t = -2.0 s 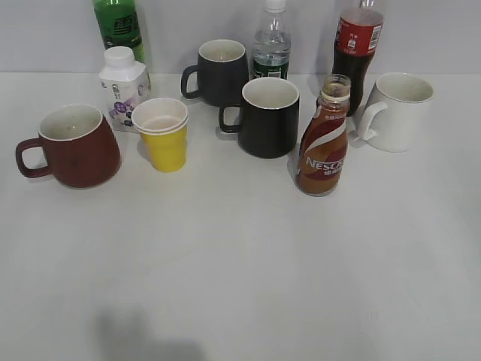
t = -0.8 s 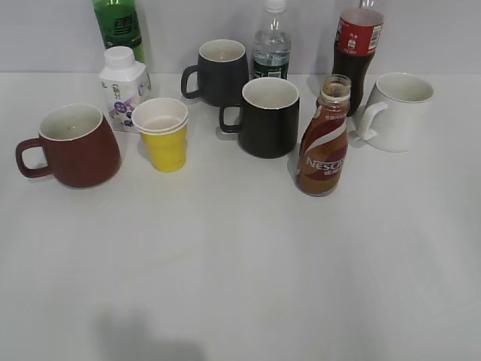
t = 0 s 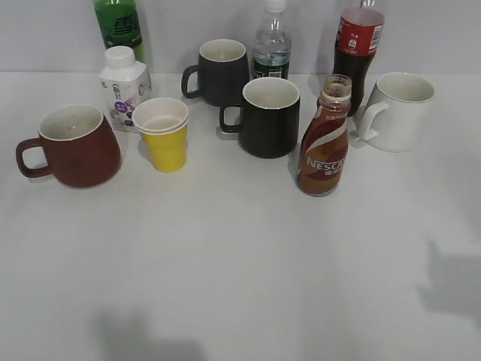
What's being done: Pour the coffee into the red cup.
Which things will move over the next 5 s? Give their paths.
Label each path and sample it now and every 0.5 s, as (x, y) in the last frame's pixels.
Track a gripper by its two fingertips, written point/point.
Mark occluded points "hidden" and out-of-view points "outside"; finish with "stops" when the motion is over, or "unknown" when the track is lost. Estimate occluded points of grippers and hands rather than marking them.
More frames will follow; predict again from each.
red mug: (74, 146) (74, 146) (74, 146) (74, 146) (74, 146) (76, 145) (66, 150) (87, 166) (139, 198) (171, 216) (185, 211)
Nescafe coffee bottle: (324, 138) (324, 138) (324, 138) (324, 138) (324, 138) (324, 138) (324, 138) (324, 138) (322, 138) (318, 136) (314, 127)
robot's left gripper: outside outside outside outside/(10, 165) outside/(31, 154) (26, 144)/(49, 145) (39, 143)/(43, 143) (37, 151)/(41, 151) (105, 171)/(108, 172) (135, 184)/(138, 186) (157, 178)/(160, 179)
robot's right gripper: outside (466, 123)/outside (402, 143)/(451, 129) (402, 137)/(452, 124) (402, 137)/(452, 124) (402, 137)/(452, 124) (397, 143)/(446, 132) (335, 154)/(379, 140) (304, 148)/(344, 134) (286, 153)/(323, 141) (289, 144)/(320, 135)

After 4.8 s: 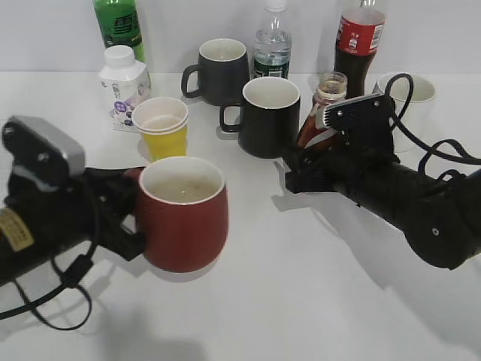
red mug: (178, 214) (194, 207) (210, 201) (220, 196) (221, 198) (221, 203) (219, 206) stops
Nescafe coffee bottle: (319, 134) (306, 117) (292, 99) (280, 90) (274, 93) (270, 97) (266, 102) (264, 105) stops
robot's left gripper: (147, 177)/(150, 179) (168, 169)/(171, 171) (194, 152)/(197, 155) (196, 151)/(199, 153) (197, 147)/(200, 150) (198, 151)/(201, 154) (193, 151)/(196, 154) stops
robot's right gripper: (288, 150)/(319, 141) (286, 125)/(318, 108) (272, 111)/(296, 77) (264, 104)/(279, 64) (265, 96)/(275, 55) (260, 95)/(266, 54) (257, 97)/(261, 56) (256, 98)/(259, 57) (256, 97)/(259, 56) (256, 94)/(258, 54) (256, 91)/(258, 51)

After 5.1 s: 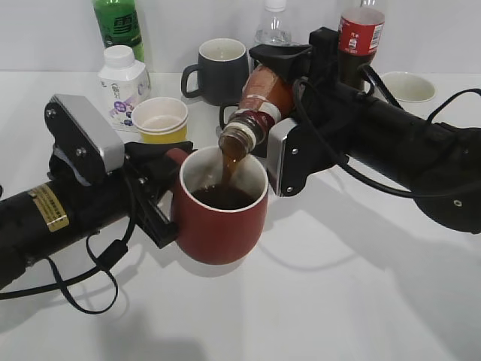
red mug: (216, 205) (216, 205) (216, 204) (205, 201) (183, 196) (136, 147) (72, 117) (73, 124) (92, 134) (94, 134) (91, 138)
Nescafe coffee bottle: (262, 103) (262, 102) (262, 100) (267, 94) (277, 56) (307, 43) (339, 48) (349, 56) (352, 59) (351, 61) (346, 73)
robot's left gripper: (192, 151)/(195, 154) (193, 151)/(195, 154) (193, 151)/(195, 154) (185, 148)/(188, 151) (153, 158)/(156, 160) (92, 114)/(95, 115) (23, 103)/(28, 103) (12, 118)/(16, 118) (50, 127)/(54, 128) (49, 129)/(53, 129) (35, 132)/(59, 134)
robot's right gripper: (256, 91)/(258, 51) (256, 90)/(258, 50) (255, 90)/(257, 50) (254, 102)/(262, 60) (252, 74)/(276, 37) (280, 56)/(315, 35) (311, 62)/(349, 51) (319, 78)/(357, 68) stops

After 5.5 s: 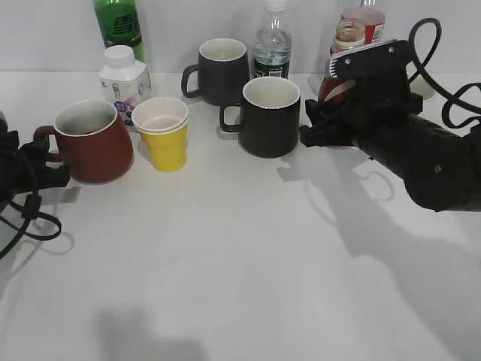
Nescafe coffee bottle: (342, 85) (346, 97) (345, 110) (339, 118) (331, 121) stops
robot's left gripper: (17, 138)/(44, 140) (27, 152)/(54, 157) (26, 175)/(52, 179) (12, 156)/(39, 157) (5, 161)/(32, 160) outside outside stops
robot's right gripper: (313, 105)/(348, 95) (316, 105)/(352, 97) (316, 132)/(350, 127) (307, 146)/(346, 141) (309, 146)/(350, 144) (300, 163)/(341, 158) (417, 211)/(468, 190) outside outside stops

